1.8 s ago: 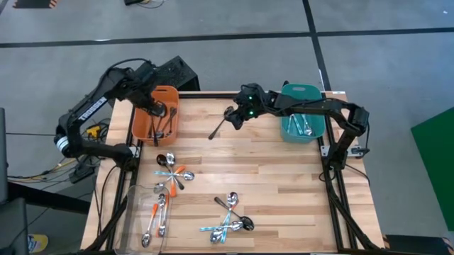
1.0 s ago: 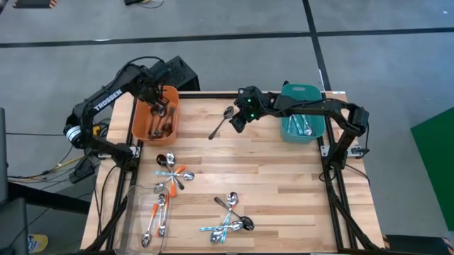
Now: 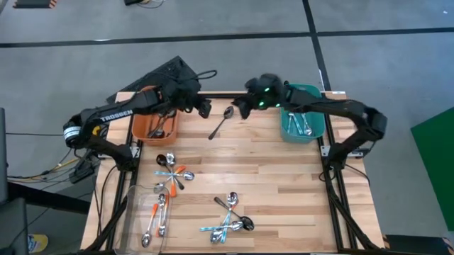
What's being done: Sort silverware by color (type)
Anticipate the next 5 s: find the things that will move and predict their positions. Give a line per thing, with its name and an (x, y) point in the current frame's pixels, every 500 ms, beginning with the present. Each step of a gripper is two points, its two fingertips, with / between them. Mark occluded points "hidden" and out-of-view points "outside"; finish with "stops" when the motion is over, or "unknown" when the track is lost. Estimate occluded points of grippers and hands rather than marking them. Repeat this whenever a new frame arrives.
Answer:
black spoon: (222, 121) (222, 121) (222, 121) (221, 122) (218, 120) (217, 119) (213, 118) (203, 117) (183, 118) (162, 119) (158, 120)
robot's left gripper: (206, 97)/(211, 101) (221, 111)/(225, 115) (223, 123)/(226, 126) (224, 127)/(224, 127) (219, 120)/(219, 120) (215, 118)/(218, 122) (216, 124)/(216, 124) (201, 113)/(201, 113) (161, 114)/(161, 114) (154, 120)/(159, 122) (187, 121)/(191, 123)
robot's right gripper: (231, 104)/(234, 101) (248, 104)/(252, 101) (244, 115)/(247, 111) (242, 121)/(246, 118) (241, 120)/(245, 117) (241, 123)/(244, 120) (241, 126)/(244, 122) (241, 123)/(245, 120) (242, 119)/(246, 116) (236, 129)/(239, 126) (235, 156)/(238, 152)

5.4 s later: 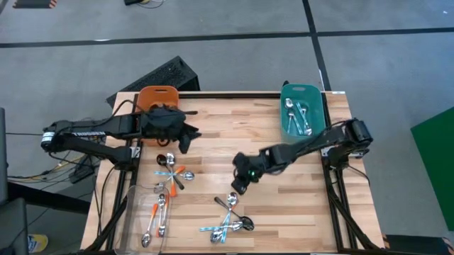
black spoon: (236, 215) (236, 215) (236, 215) (238, 215) (242, 209) (248, 198) (231, 180) (211, 172) (205, 171) (204, 168) (201, 166)
blue-handled spoon: (228, 215) (228, 215) (228, 215) (229, 216) (232, 211) (238, 202) (235, 194) (232, 192) stops
blue-handled spoon: (223, 227) (223, 227) (223, 227) (224, 227) (226, 224) (228, 217) stops
robot's left gripper: (199, 131)/(201, 135) (197, 164)/(197, 170) (195, 176)/(195, 182) (195, 173)/(195, 180) (197, 165)/(197, 171) (194, 161)/(196, 167) (191, 163)/(192, 169) (196, 172)/(195, 179) (202, 157)/(202, 164) (202, 161)/(202, 162) (201, 160)/(201, 160)
robot's right gripper: (234, 183)/(237, 180) (241, 216)/(244, 212) (235, 216)/(238, 211) (238, 218)/(241, 213) (245, 217)/(246, 215) (250, 205)/(250, 205) (237, 187)/(238, 186) (213, 180)/(214, 179) (205, 174)/(205, 173) (204, 169)/(204, 169) (203, 166)/(204, 165)

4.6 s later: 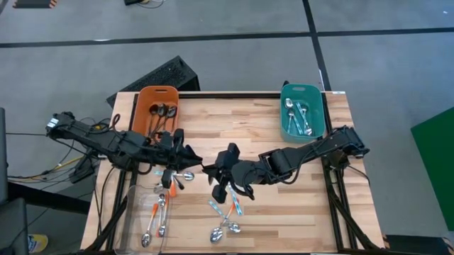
black spoon: (204, 168) (201, 166) (194, 166) (165, 174) (157, 143) (163, 122) (166, 117) (167, 116) stops
robot's left gripper: (202, 160)/(202, 161) (200, 160)/(200, 160) (192, 157)/(192, 158) (163, 177)/(163, 177) (158, 133)/(158, 133) (173, 118)/(173, 118) (169, 101)/(169, 101) (161, 100)/(164, 101) (165, 101)/(170, 104) (168, 134)/(170, 136) (170, 155)/(171, 158)
robot's right gripper: (204, 169)/(204, 169) (203, 167)/(203, 166) (200, 169)/(203, 163) (208, 173)/(213, 168) (211, 166)/(215, 162) (208, 146)/(212, 143) (211, 139)/(215, 135) (216, 136)/(219, 131) (216, 142)/(218, 137) (196, 161)/(198, 156) (222, 176)/(227, 173)

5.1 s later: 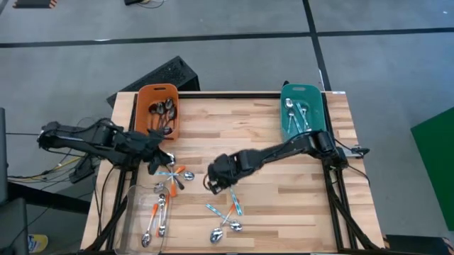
blue-handled spoon: (232, 192) (231, 192) (232, 194) (242, 175) (271, 124) (294, 117) stops
robot's left gripper: (171, 159)/(172, 162) (174, 165)/(175, 168) (173, 166)/(174, 169) (174, 160)/(175, 163) (177, 161)/(180, 163) (178, 157)/(180, 160) (177, 150)/(180, 155) (174, 163)/(175, 167) (172, 169)/(172, 174) (172, 173)/(173, 178) (171, 177)/(171, 178)
robot's right gripper: (222, 181)/(227, 178) (227, 191)/(232, 189) (232, 195)/(235, 194) (239, 173)/(240, 172) (266, 122)/(267, 121) (294, 114)/(296, 113) (285, 108)/(295, 106) (262, 116)/(271, 113) (257, 127)/(265, 123) (256, 131)/(264, 127) (255, 133)/(263, 129)

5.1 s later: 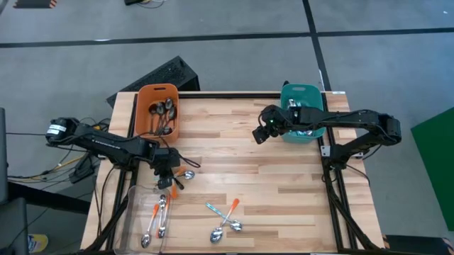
blue-handled spoon: (175, 174) (177, 169) (179, 164) (195, 147) (216, 129) (219, 128) (224, 128) (249, 120) (275, 115) (293, 115) (293, 116)
orange-handled spoon: (172, 176) (174, 170) (176, 164) stops
robot's left gripper: (171, 177)/(172, 177) (174, 165)/(175, 170) (176, 166)/(176, 167) (195, 150)/(195, 150) (214, 133)/(214, 133) (218, 129)/(218, 129) (224, 131)/(224, 131) (221, 131)/(222, 135) (207, 140)/(210, 144) (200, 144)/(204, 147) (185, 153)/(187, 158)
robot's right gripper: (255, 133)/(263, 129) (256, 131)/(264, 126) (257, 126)/(264, 121) (241, 130)/(247, 127) (223, 134)/(227, 132) (223, 127)/(225, 125) (223, 126)/(225, 124) (239, 123)/(239, 123) (287, 103)/(287, 103) (301, 114)/(303, 113) (289, 110)/(297, 106)

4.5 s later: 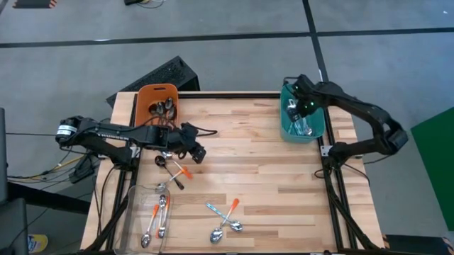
orange-handled spoon: (177, 163) (177, 163) (177, 163) (177, 163) (176, 164) (179, 165) (189, 163) (192, 163) (192, 162) (218, 144) (230, 124)
orange-handled spoon: (171, 179) (171, 179) (171, 179) (171, 179) (164, 178) (154, 176) (156, 179) stops
robot's left gripper: (200, 144)/(204, 147) (185, 153)/(187, 158) (180, 156)/(180, 161) (190, 162)/(190, 166) (185, 167)/(184, 172) (185, 169)/(184, 174) (207, 158)/(206, 162) (191, 162)/(190, 166) (192, 164)/(192, 164) (217, 146)/(217, 146) (230, 124)/(230, 125)
robot's right gripper: (301, 114)/(303, 113) (289, 110)/(297, 106) (279, 118)/(287, 114) (275, 122)/(282, 117) (272, 128)/(278, 123) (271, 133)/(278, 127) (270, 131)/(276, 126) (270, 134)/(276, 128) (265, 130)/(272, 126) (252, 132)/(258, 129) (241, 138)/(246, 135)

